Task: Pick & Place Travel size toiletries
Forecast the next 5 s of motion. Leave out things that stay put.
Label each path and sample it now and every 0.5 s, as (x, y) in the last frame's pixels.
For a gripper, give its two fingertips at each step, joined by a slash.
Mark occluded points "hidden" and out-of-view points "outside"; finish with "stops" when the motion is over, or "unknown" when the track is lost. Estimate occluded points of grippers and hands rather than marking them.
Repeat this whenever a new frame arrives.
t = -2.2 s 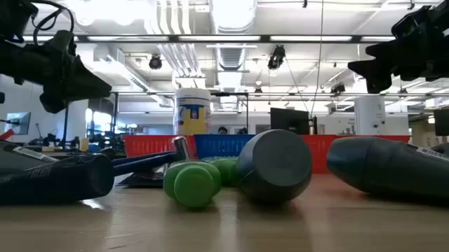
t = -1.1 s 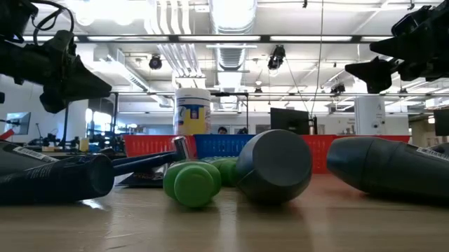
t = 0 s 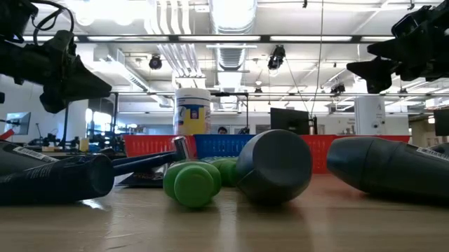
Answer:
dark gray toiletry bottle: (429, 161) (429, 161) (429, 161) (429, 161) (429, 161) (429, 161) (429, 161) (429, 161) (413, 138) (362, 79) (347, 105)
robot's right gripper: (367, 51)/(347, 68) (365, 52)/(348, 67) (358, 37)/(354, 64) outside/(364, 19) (405, 41)/(409, 76) outside outside outside outside/(438, 167) (363, 71)/(381, 82) (330, 113)/(351, 122)

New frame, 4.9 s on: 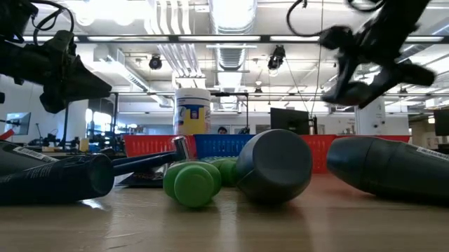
dark gray toiletry bottle: (397, 170) (397, 170) (397, 170) (397, 170) (397, 170) (397, 170) (392, 131) (374, 95) (359, 123) hidden hidden
robot's right gripper: (335, 101)/(356, 110) (328, 132)/(352, 140) (324, 131)/(360, 142) (351, 84)/(367, 114) (378, 143)/(375, 156) (391, 227)/(397, 207) (387, 146)/(393, 143) (351, 107)/(373, 111) (345, 138)/(371, 140) (312, 106)/(344, 116) (292, 106)/(325, 118)

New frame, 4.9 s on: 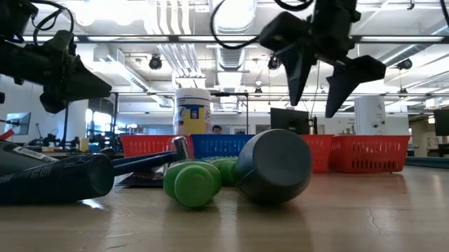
dark gray toiletry bottle: (274, 167) (274, 167) (274, 167) (291, 166) (304, 165) (324, 83) (356, 79) (370, 138) (371, 139) stops
robot's left gripper: (107, 95)/(109, 90) (107, 95)/(109, 90) (107, 96)/(109, 91) (107, 97)/(109, 92) (107, 98)/(109, 93) (107, 98)/(109, 93) (107, 98)/(109, 93) (107, 98)/(109, 93) (107, 98)/(109, 93) (107, 98)/(109, 93) (109, 84)/(111, 74)
robot's right gripper: (294, 106)/(327, 118) (290, 106)/(330, 121) (262, 81)/(326, 122) (233, 160)/(322, 186) (270, 200)/(329, 205) (302, 100)/(336, 105) (343, 91)/(367, 92) (352, 130)/(381, 130) (302, 91)/(334, 102) (278, 59)/(306, 80) (280, 46)/(305, 69)

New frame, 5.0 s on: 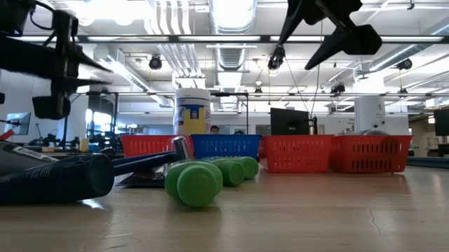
dark gray toiletry bottle: (25, 165) (25, 165) (25, 165) (25, 165) (25, 165) (26, 157) (28, 137) (29, 120) hidden hidden hidden
robot's left gripper: (109, 84)/(111, 74) (67, 73)/(67, 59) (22, 94)/(18, 83) (49, 126)/(44, 120) (61, 137)/(57, 124) (45, 166)/(18, 164) (30, 187)/(3, 194) (84, 101)/(80, 84) outside outside outside
robot's right gripper: (280, 46)/(305, 69) (281, 46)/(304, 67) (282, 45)/(305, 67) (281, 45)/(307, 70) (282, 47)/(309, 73) (286, 57)/(312, 80) (288, 60)/(310, 81) (285, 58)/(305, 78) (252, 13)/(268, 45) outside/(247, 25) outside/(239, 19)

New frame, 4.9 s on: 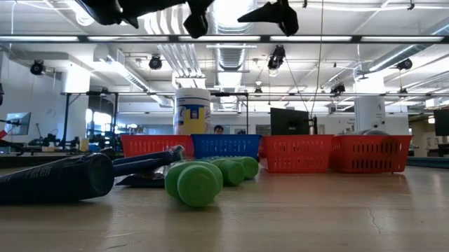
dark gray toiletry bottle: hidden (223, 1) (235, 1) (241, 2) (243, 2) (247, 3) (273, 36) (304, 78) (335, 120) (341, 129) (341, 129)
robot's left gripper: outside outside (246, 0)/outside (251, 1)/outside outside (252, 5)/outside (226, 29)/outside (204, 50)/(206, 19) (186, 82)/(191, 53) (170, 92)/(171, 64) (134, 109)/(104, 95)
robot's right gripper: outside/(237, 20) outside/(245, 18) outside/(244, 22) outside/(242, 20) outside/(239, 16) outside/(240, 17) (276, 21)/(287, 38) (332, 101)/(352, 114) (331, 120)/(356, 133) (331, 107)/(359, 123) (326, 66)/(347, 93)

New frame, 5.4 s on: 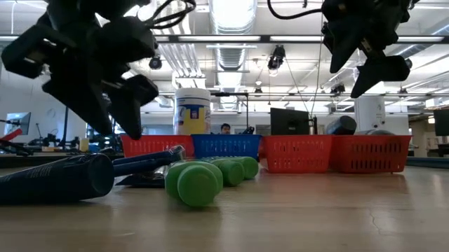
blue disposable razor: (145, 157) (142, 158) (144, 122) (154, 113) hidden hidden hidden hidden hidden hidden hidden
blue disposable razor: (145, 165) (145, 165) (146, 165) (147, 165) (147, 165) (147, 165) (147, 165) (149, 165) (141, 157) (135, 120) (139, 83)
robot's left gripper: (140, 135)/(113, 131) (135, 169)/(119, 170) (128, 160)/(124, 160) (165, 108)/(168, 106) (167, 136)/(172, 134) (166, 126)/(182, 115) (140, 101)/(119, 85) (138, 155)/(118, 154) (135, 178)/(127, 179) (122, 144)/(120, 144) (166, 108)/(171, 106)
robot's right gripper: (333, 74)/(352, 98) (335, 75)/(351, 97) (339, 81)/(353, 99) (331, 84)/(347, 100) (329, 86)/(344, 100) (332, 88)/(344, 100) (332, 87)/(347, 101) (341, 91)/(355, 104) (346, 94)/(358, 105) (348, 95)/(357, 104) (344, 94)/(354, 104)

